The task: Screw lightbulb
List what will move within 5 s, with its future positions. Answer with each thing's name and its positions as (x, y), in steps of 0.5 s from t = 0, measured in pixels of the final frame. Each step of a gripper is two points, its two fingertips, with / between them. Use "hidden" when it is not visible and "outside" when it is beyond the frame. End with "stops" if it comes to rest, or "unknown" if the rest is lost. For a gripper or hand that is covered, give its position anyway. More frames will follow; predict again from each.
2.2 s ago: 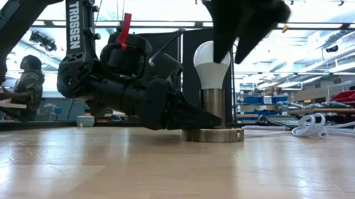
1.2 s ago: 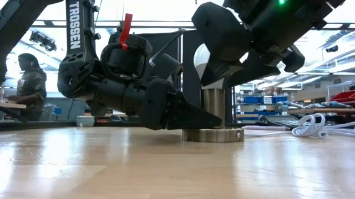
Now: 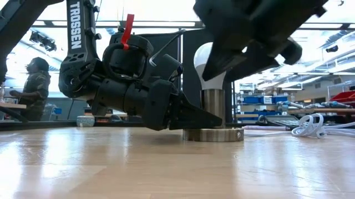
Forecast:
robot's right gripper: (206, 78)/(227, 80) (234, 93)/(251, 89) (230, 82)/(248, 82) (209, 83)/(227, 82) (245, 92)/(262, 87) (244, 87)/(262, 86) (242, 109)/(259, 110) (249, 113)/(258, 106) (259, 100)/(269, 96) (267, 92)/(276, 94) (248, 75)/(259, 76)

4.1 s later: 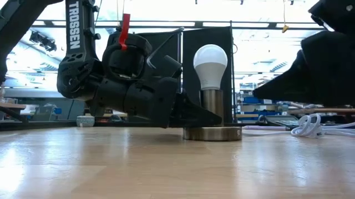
white light bulb: (210, 71) (210, 71) (210, 72) (211, 71) (209, 64) (206, 65) (208, 42) (210, 32) (213, 40) (213, 45) (205, 38)
robot's left gripper: (215, 129)/(219, 130) (213, 130)/(219, 129) (214, 130)/(219, 131) (214, 130)/(219, 132) (215, 132)/(218, 134) (215, 132)/(218, 135) (215, 133)/(218, 135) (215, 127)/(220, 129) (215, 104)/(219, 106) (191, 68)/(191, 66) (189, 60)/(186, 56)
robot's right gripper: (255, 94)/(266, 92) (275, 81)/(282, 85) (239, 77)/(252, 77) (219, 85)/(233, 83) (200, 90)/(214, 85) (199, 90)/(209, 86) (200, 72)/(209, 68) (212, 52)/(220, 50) (223, 57)/(231, 55) (205, 65)/(211, 63) (181, 54)/(187, 54)

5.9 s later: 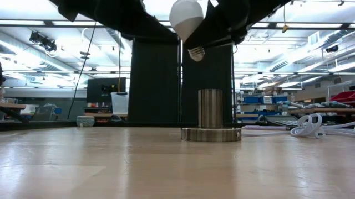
white light bulb: (189, 25) (181, 21) (182, 20) (180, 27) (183, 43) (180, 46) (174, 45) (169, 43) (160, 53) (144, 79) (128, 104)
robot's left gripper: (179, 48)/(174, 44) (189, 39)/(188, 32) (189, 38)/(188, 33) (186, 47)/(185, 44) (184, 54)/(183, 51) (179, 63)/(179, 61) (180, 61)/(180, 59) (174, 71)/(174, 71) (170, 78)/(169, 79) (146, 113)/(145, 115) (127, 137)/(125, 138)
robot's right gripper: (186, 48)/(191, 50) (177, 43)/(181, 47) (176, 41)/(180, 45) (183, 51)/(188, 56) (188, 58)/(193, 62) (181, 54)/(187, 61) (169, 36)/(174, 47) (180, 52)/(184, 60) (188, 59)/(191, 66) (209, 48)/(210, 57) (218, 61)/(221, 68)

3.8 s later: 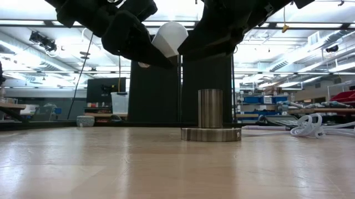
white light bulb: (166, 43) (150, 68) (135, 94) (126, 111) (129, 115) (131, 120) stops
robot's left gripper: (174, 72)/(174, 72) (156, 94)/(155, 96) (133, 132)/(132, 132) (124, 139)/(122, 140) (125, 136)/(121, 137) (125, 127)/(120, 128) (136, 107)/(132, 108) (139, 44)/(132, 38) (110, 67)/(98, 63) (96, 89)/(83, 84) (89, 97)/(84, 96)
robot's right gripper: (180, 52)/(184, 60) (205, 56)/(208, 63) (212, 49)/(214, 59) (221, 66)/(224, 73) (220, 64)/(222, 71) (220, 64)/(222, 71) (218, 63)/(221, 70) (223, 7)/(222, 19) (264, 26)/(256, 36) (266, 30)/(261, 39) (265, 45)/(261, 53)

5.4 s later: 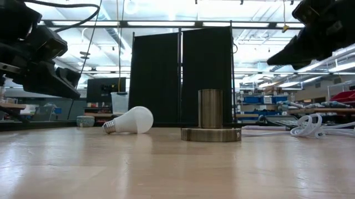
robot's left gripper: (81, 102)/(81, 102) (70, 109)/(70, 109) (81, 97)/(80, 97) (83, 91)/(82, 90) (83, 59)/(82, 59) (77, 55)/(76, 55) (77, 53)/(76, 52) (77, 50)/(77, 50) stops
robot's right gripper: (267, 60)/(266, 62) (278, 88)/(278, 88) (286, 98)/(286, 98) (289, 106)/(288, 106) (288, 100)/(287, 101) (293, 101)/(292, 101) (289, 74)/(288, 75) (289, 70)/(288, 71) stops

